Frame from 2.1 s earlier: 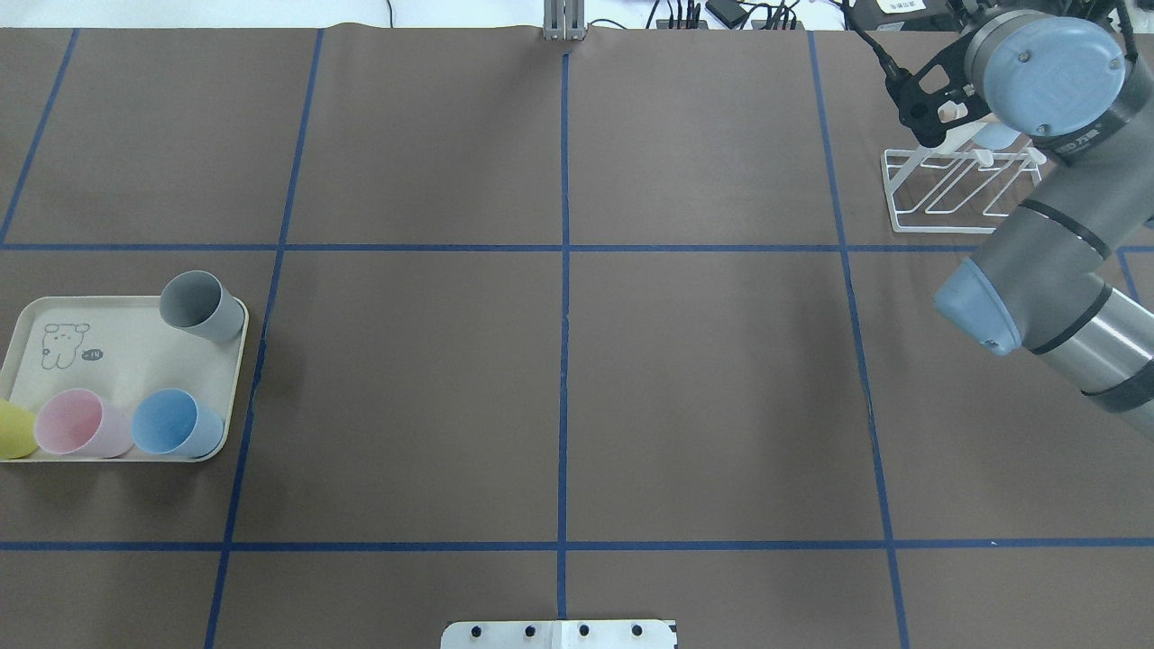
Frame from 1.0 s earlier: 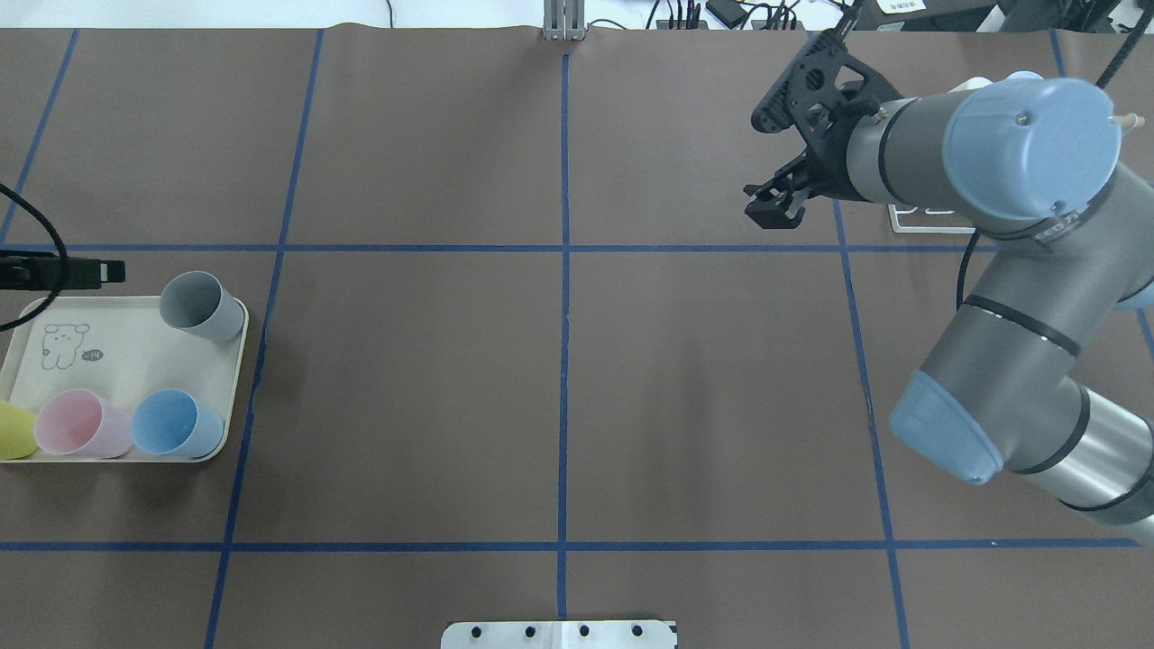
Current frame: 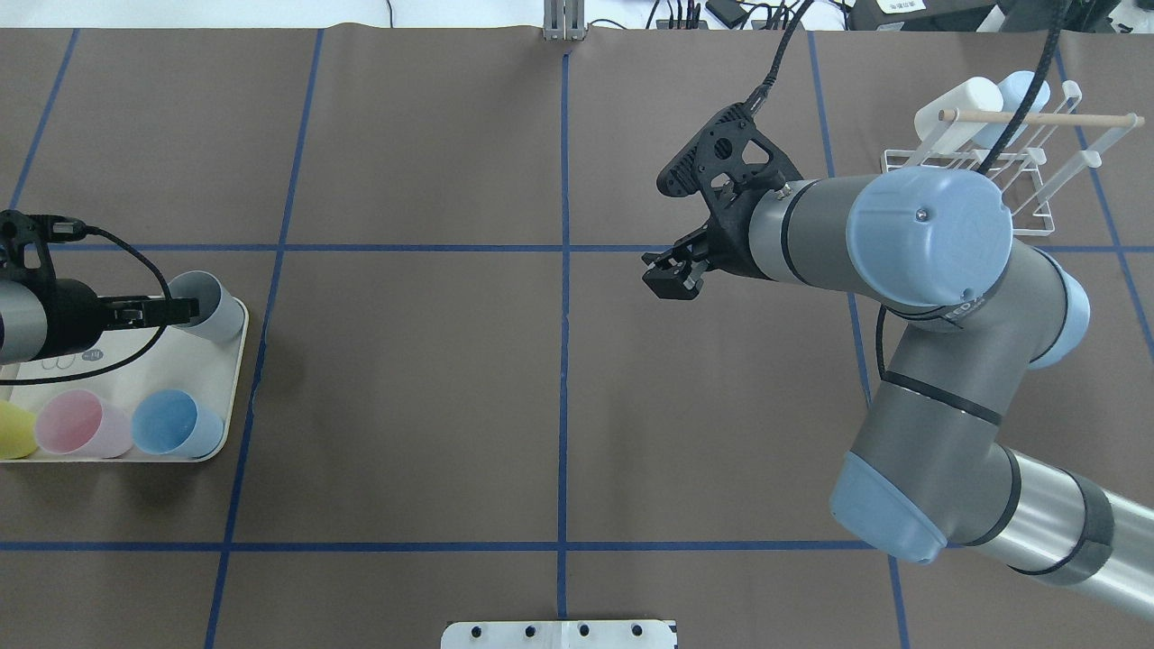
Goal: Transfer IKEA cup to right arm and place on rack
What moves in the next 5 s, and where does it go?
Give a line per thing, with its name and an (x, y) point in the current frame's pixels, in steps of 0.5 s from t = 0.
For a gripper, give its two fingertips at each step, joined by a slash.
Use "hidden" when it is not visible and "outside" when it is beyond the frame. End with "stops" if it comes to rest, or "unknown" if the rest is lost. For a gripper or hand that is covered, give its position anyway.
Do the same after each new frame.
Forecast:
grey cup: (202, 308) (202, 308) (209, 307) (192, 280) (176, 248) (222, 247) (257, 245) (296, 231) (398, 263) (453, 285) (494, 304)
robot's left gripper: (132, 308)/(197, 309) (130, 306)/(184, 306) (165, 301)/(175, 301) (166, 284)/(167, 284) (134, 236)/(136, 236) (176, 235)/(178, 235) (209, 236)/(210, 235) (272, 220)/(273, 220) (369, 263)/(370, 263) (428, 291)/(428, 291) (445, 294)/(446, 293)
robot's right gripper: (651, 262)/(705, 202) (650, 264)/(704, 205) (650, 264)/(704, 205) (648, 264)/(702, 205) (609, 279)/(660, 218) (566, 310)/(613, 247) (545, 349)/(588, 283) (523, 382)/(559, 309) (514, 388)/(547, 309) stops

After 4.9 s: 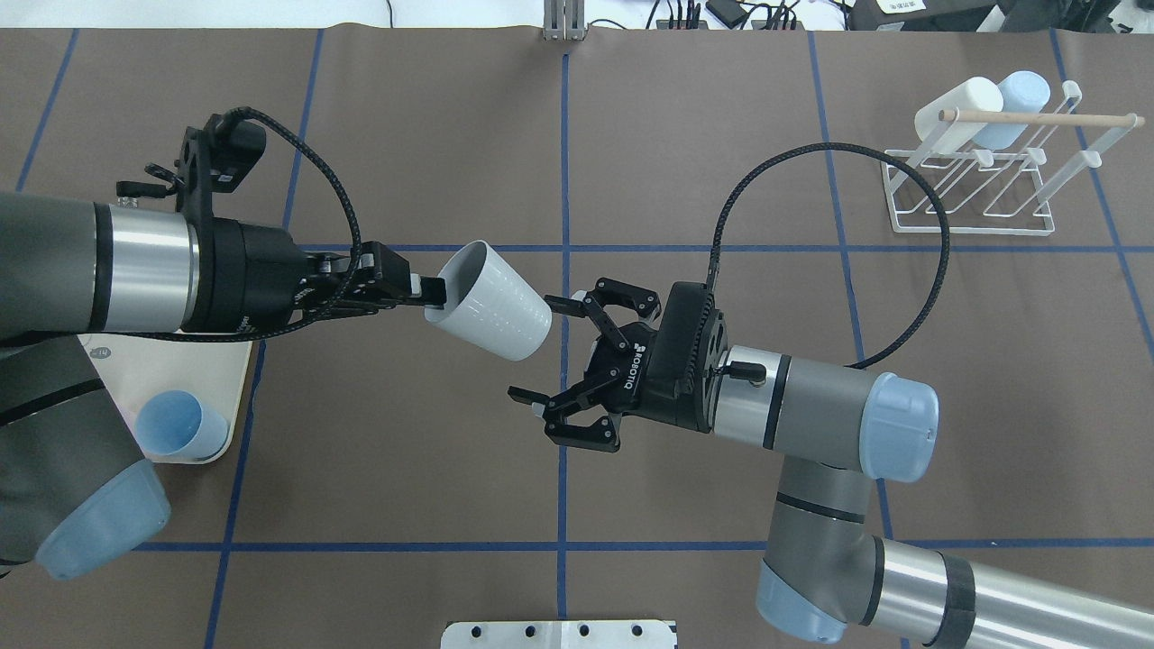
grey cup: (490, 301) (503, 313) (511, 325) (515, 326) (527, 308) (539, 290) (575, 241) (673, 163) (838, 73) (978, 39) (1099, 34)
robot's left gripper: (442, 293)/(443, 293) (455, 303)/(456, 303) (463, 317)/(464, 317) (466, 322)/(467, 322) (466, 323)/(468, 323) (416, 309)/(465, 291) (312, 272)/(379, 266) (116, 227)/(188, 245) outside outside outside
robot's right gripper: (512, 389)/(544, 306) (512, 390)/(544, 306) (511, 390)/(543, 306) (509, 389)/(538, 313) (506, 384)/(528, 325) (517, 372)/(540, 314) (568, 285)/(594, 235) (672, 208)/(696, 154) (860, 111)/(866, 48) (1091, 16)/outside outside

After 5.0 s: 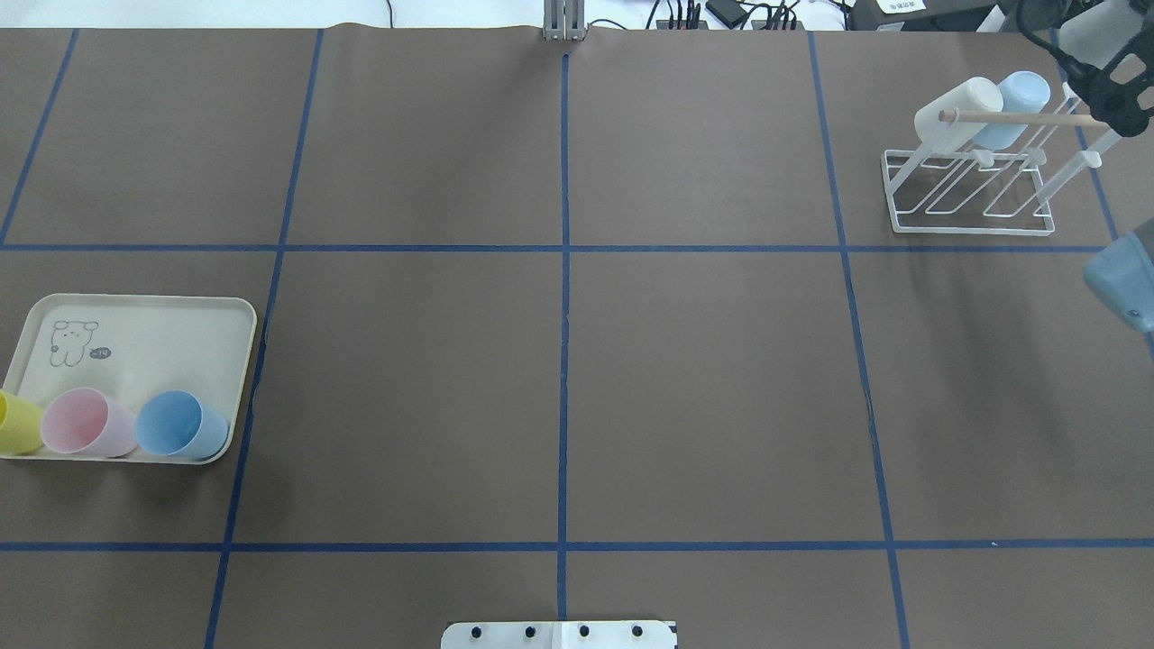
grey cup: (1100, 34) (1097, 45) (1093, 55) (1091, 66) (1089, 74) (1086, 83) (1075, 92) (1065, 100) (1059, 108) stops
robot's right gripper: outside outside/(1146, 7) outside/(1130, 5) outside/(1115, 19) (1150, 56)/(1111, 27) (1150, 65)/(1110, 37) (1138, 75)/(1097, 48) (1139, 85)/(1082, 51) (1133, 72)/(1074, 35) (1125, 45)/outside (1050, 114)/(1079, 33)

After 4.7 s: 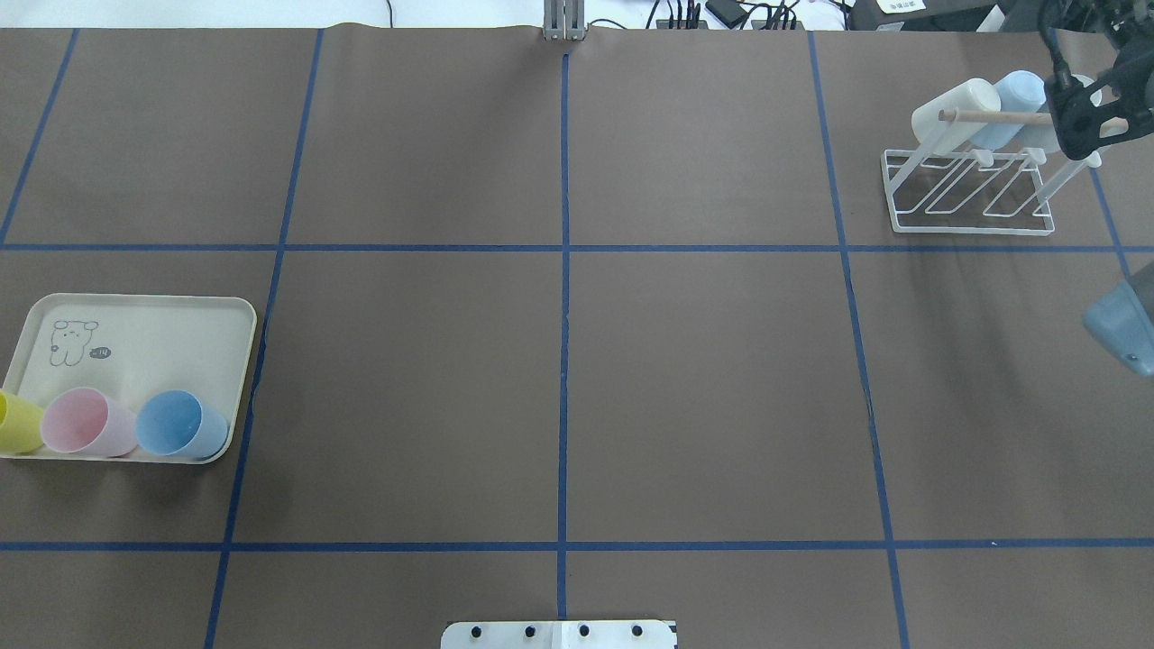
robot's right gripper: (1105, 68)/outside (1018, 138)/(1068, 62) (979, 181)/(1034, 121) (949, 205)/(998, 152) (913, 231)/(961, 181) (908, 236)/(954, 186) (907, 236)/(954, 186) (905, 236)/(950, 186) (877, 223)/(920, 169) (760, 233)/(796, 169) (602, 294)/(640, 224)

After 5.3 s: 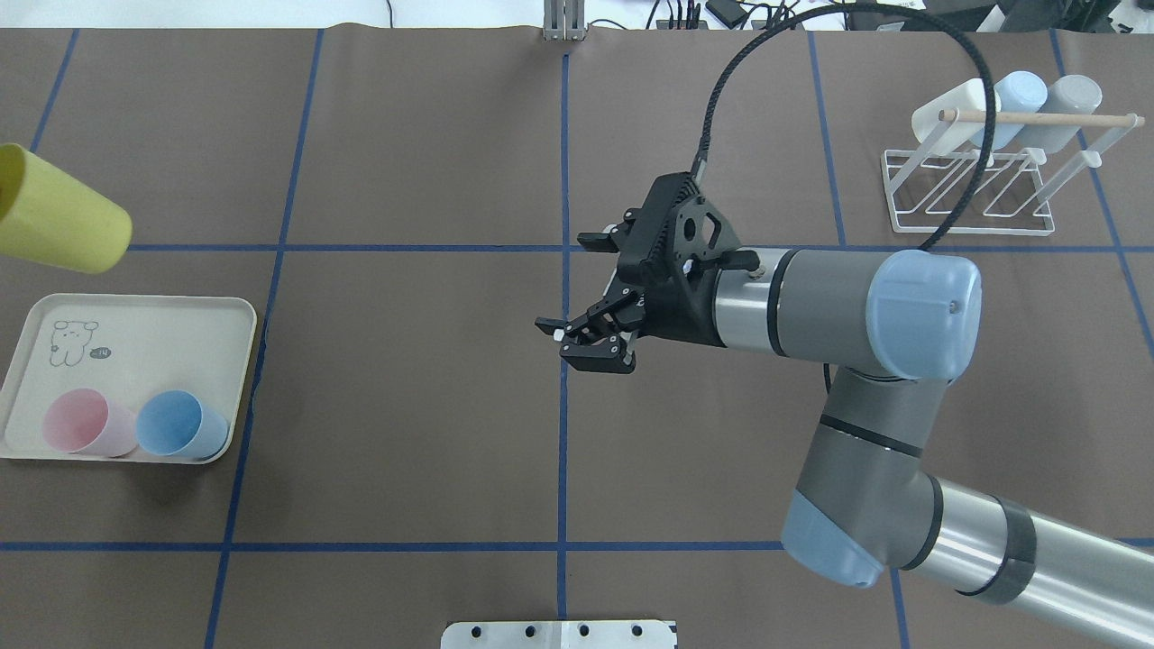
yellow cup: (52, 209) (226, 249) (330, 283) (371, 283) (434, 291) (458, 297) (470, 292) (476, 295) stops
robot's left gripper: outside (190, 247)/(192, 246) (292, 276)/(293, 276) (346, 273)/(347, 272) (398, 289)/(399, 289) (418, 294)/(420, 294) (433, 286)/(434, 286) (441, 294)/(442, 293) (442, 296)/(443, 295) (436, 295)/(448, 294) (372, 269)/(428, 256)
robot's right gripper: (544, 323)/(581, 246) (494, 353)/(528, 273) (486, 364)/(521, 280) (482, 368)/(517, 283) (475, 370)/(510, 284) (472, 373)/(507, 287) (470, 375)/(505, 288) (467, 374)/(503, 286) (467, 363)/(498, 285) (468, 354)/(494, 289) (477, 340)/(503, 278)

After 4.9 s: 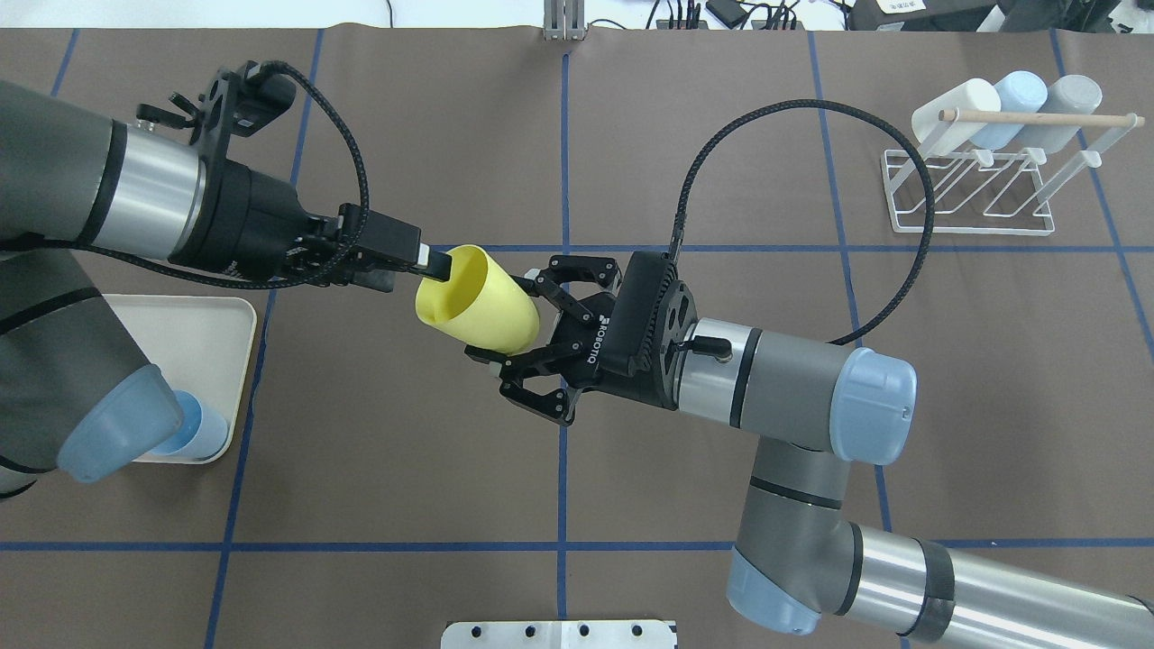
yellow cup: (478, 301) (501, 276) (598, 191) (799, 123) (911, 106) (980, 113) (1050, 121) (1092, 129) (1078, 139) (1066, 142) (1057, 142)
robot's left gripper: (400, 282)/(446, 272) (269, 240)/(322, 235) (11, 216)/(70, 239) outside stops
robot's right gripper: (471, 348)/(497, 285) (514, 295)/(541, 238) (630, 218)/(652, 163) (849, 141)/(858, 81) (1040, 101)/(1021, 51) outside/(1115, 68) outside/(1115, 80) (1132, 131)/(1088, 99) (1118, 138)/(1074, 108) (1107, 137)/(1063, 108) (1101, 138)/(1055, 108)

